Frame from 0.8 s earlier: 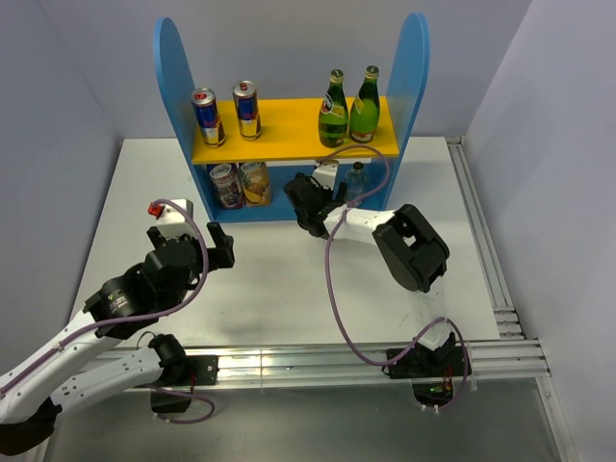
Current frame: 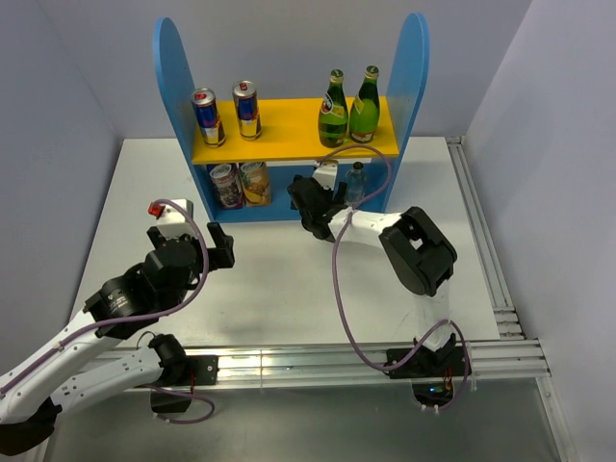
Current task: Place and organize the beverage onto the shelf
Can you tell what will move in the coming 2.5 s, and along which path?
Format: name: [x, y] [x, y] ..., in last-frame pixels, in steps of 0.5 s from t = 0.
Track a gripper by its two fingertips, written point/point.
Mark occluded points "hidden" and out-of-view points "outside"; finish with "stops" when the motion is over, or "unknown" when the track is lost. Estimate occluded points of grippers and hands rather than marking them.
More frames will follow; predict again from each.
robot's left gripper: [193, 240]/[231, 238] [193, 240]/[231, 237] [188, 238]/[226, 234] [150, 199]/[188, 191] [160, 223]/[199, 217] [164, 225]/[203, 220]
robot's right gripper: [305, 195]/[334, 199] [295, 208]/[327, 211] [307, 249]/[346, 248] [371, 226]/[408, 225] [360, 238]/[399, 234] [362, 241]/[400, 235]

